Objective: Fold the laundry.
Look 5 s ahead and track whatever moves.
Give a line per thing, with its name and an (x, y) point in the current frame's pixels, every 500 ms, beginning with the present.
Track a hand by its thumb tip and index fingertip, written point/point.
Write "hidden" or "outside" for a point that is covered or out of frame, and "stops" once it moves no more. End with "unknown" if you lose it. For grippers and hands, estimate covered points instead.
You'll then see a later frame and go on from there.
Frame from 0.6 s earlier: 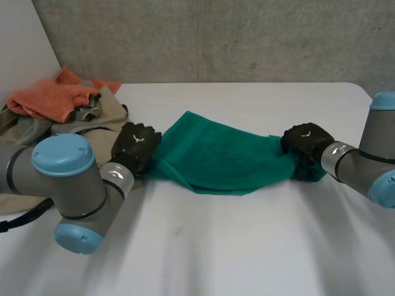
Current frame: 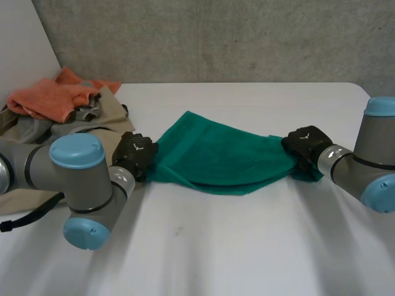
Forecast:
green towel: (223, 157) (227, 156) (230, 155) (230, 159) (218, 176) (219, 165) (209, 161) (198, 159) (204, 148) (235, 101) (256, 48)
left robot hand: (144, 175)/(154, 162) (144, 168)/(153, 155) (144, 161)/(152, 149) (145, 159)/(154, 147) (153, 166)/(163, 149) (164, 136)/(173, 117) (171, 123)/(180, 101) (177, 111)/(185, 85) (158, 110)/(165, 87) (125, 122)/(131, 104) outside
right robot hand: (300, 169)/(289, 154) (308, 160)/(296, 146) (316, 150)/(303, 137) (314, 140)/(301, 128) (284, 137)/(274, 118) (303, 169)/(289, 133) (295, 181)/(285, 156) (266, 192)/(259, 160) (281, 157)/(275, 135) (338, 76)/(330, 62) (345, 38)/(337, 26)

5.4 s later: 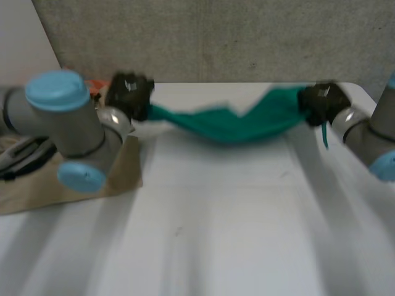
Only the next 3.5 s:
green towel: (242, 118) (248, 144) (244, 140) (238, 111) (216, 52) (225, 139) (222, 142) (229, 167)
left robot hand: (142, 117)/(149, 107) (139, 144)/(146, 131) (135, 105)/(142, 92) (128, 35)/(136, 20) (117, 43)/(123, 32) (123, 165)/(133, 153) (117, 177)/(127, 164) (86, 207)/(108, 191)
right robot hand: (311, 121)/(302, 110) (323, 164)/(318, 152) (349, 115)/(342, 103) (372, 42)/(365, 30) (369, 39)/(364, 30) (336, 158)/(330, 150) (338, 158)/(333, 151) (371, 191)/(364, 182)

